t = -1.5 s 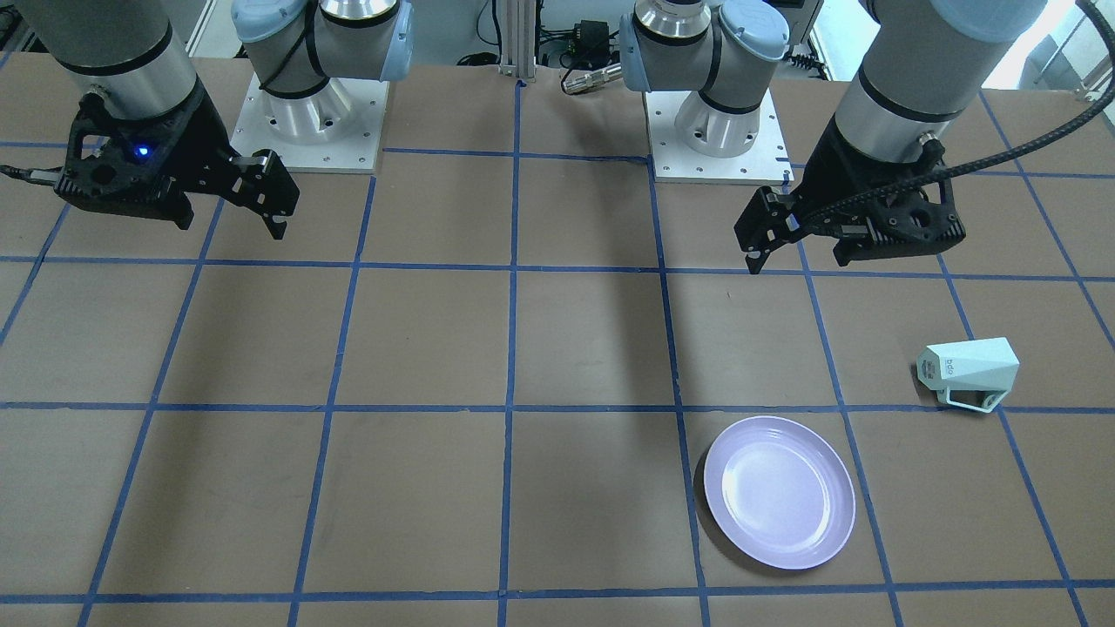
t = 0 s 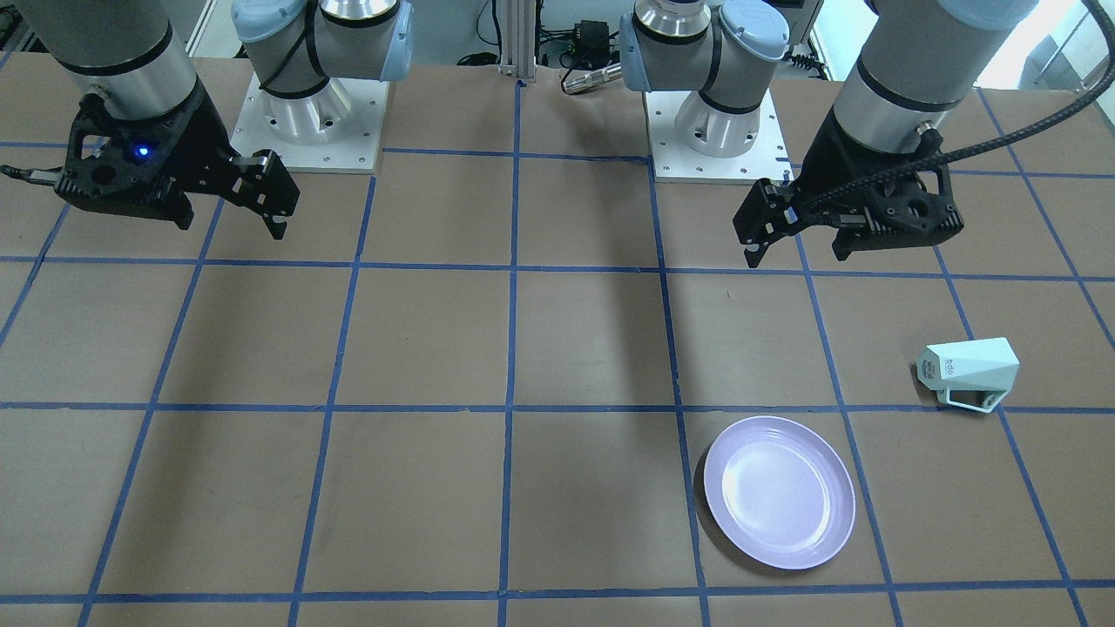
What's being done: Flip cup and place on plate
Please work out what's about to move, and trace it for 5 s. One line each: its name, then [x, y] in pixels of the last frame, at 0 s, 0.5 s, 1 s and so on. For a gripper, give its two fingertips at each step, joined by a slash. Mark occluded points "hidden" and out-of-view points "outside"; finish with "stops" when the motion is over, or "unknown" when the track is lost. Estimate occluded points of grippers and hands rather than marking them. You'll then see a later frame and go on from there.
robot's left gripper: [832, 256]/[752, 263] [834, 255]/[755, 263] [851, 259]/[773, 268] [927, 260]/[852, 273] [1034, 255]/[965, 265] [1077, 273]/[1019, 272] [1090, 308]/[1038, 298] [1062, 343]/[1019, 329] [1040, 362]/[1001, 344] [1016, 370]/[981, 351] [998, 375]/[968, 356]

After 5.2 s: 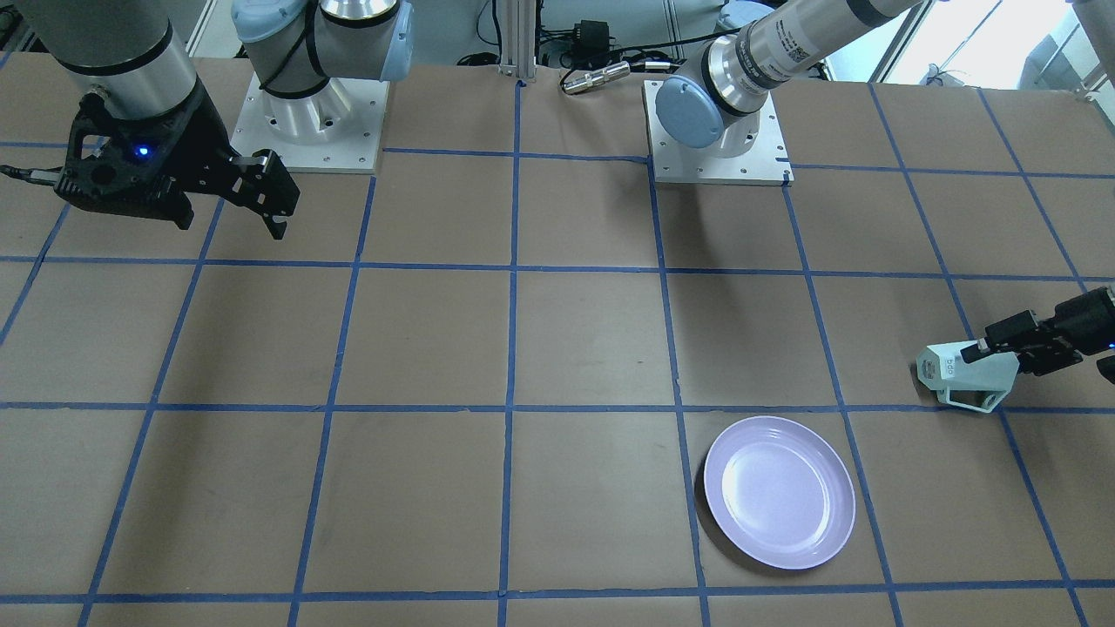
mint green faceted cup: [969, 371] [981, 374] [993, 376] [1007, 385] [1028, 408] [981, 438] [897, 472] [842, 493] [817, 500] [803, 499] [802, 492]
robot's left gripper: [993, 374]/[964, 356] [982, 370]/[967, 361] [985, 366]/[980, 363] [1000, 365]/[996, 363] [1023, 382]/[1017, 380] [958, 441]/[949, 440] [863, 459]/[854, 457] [813, 470]/[805, 467] [794, 476]/[787, 474] [786, 478]/[778, 475] [797, 471]/[760, 459]

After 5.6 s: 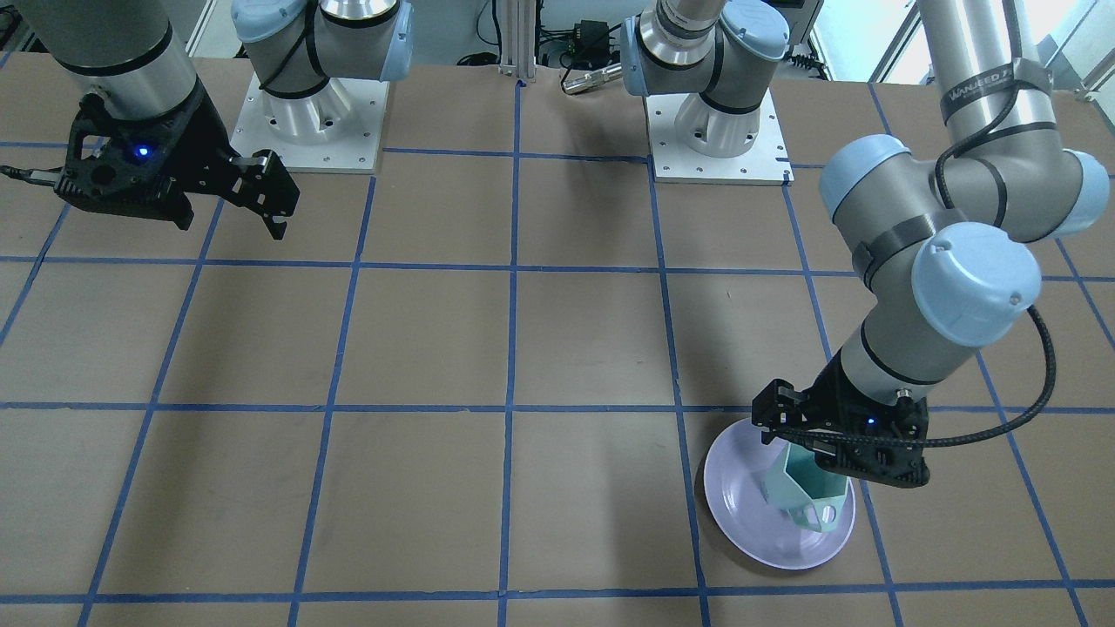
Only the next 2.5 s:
robot's left gripper: [843, 454]/[767, 438] [875, 408]/[791, 400] [868, 354]/[784, 356] [836, 324]/[751, 327] [835, 307]/[749, 309] [835, 300]/[750, 303]

